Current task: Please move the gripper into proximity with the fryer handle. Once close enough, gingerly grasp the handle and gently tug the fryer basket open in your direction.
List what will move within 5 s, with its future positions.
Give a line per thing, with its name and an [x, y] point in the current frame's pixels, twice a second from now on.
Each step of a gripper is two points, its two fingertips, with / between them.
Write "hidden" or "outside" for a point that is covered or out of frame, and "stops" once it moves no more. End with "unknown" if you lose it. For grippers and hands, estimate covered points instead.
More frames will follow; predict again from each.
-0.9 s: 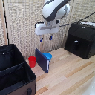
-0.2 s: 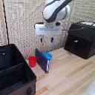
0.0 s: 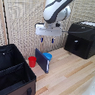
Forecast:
gripper: [52, 42]/[43, 41] [53, 42]/[45, 41] [55, 43]/[47, 42] [57, 42]/[49, 40] [60, 44]/[53, 41] [64, 45]/[58, 43] [68, 45]/[62, 43] [73, 46]/[68, 44] [78, 48]/[72, 45] [78, 46]/[72, 43] [78, 46]/[72, 43]

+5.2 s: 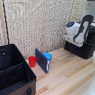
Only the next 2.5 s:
black air fryer basket: [81, 46] [80, 46] [79, 46] [77, 47] [74, 49] [72, 50]
gripper: [78, 47]/[73, 44] [77, 47]/[75, 46] [76, 47]/[73, 46] [72, 49]/[69, 48] [68, 51]/[65, 50] [65, 53]/[63, 52]

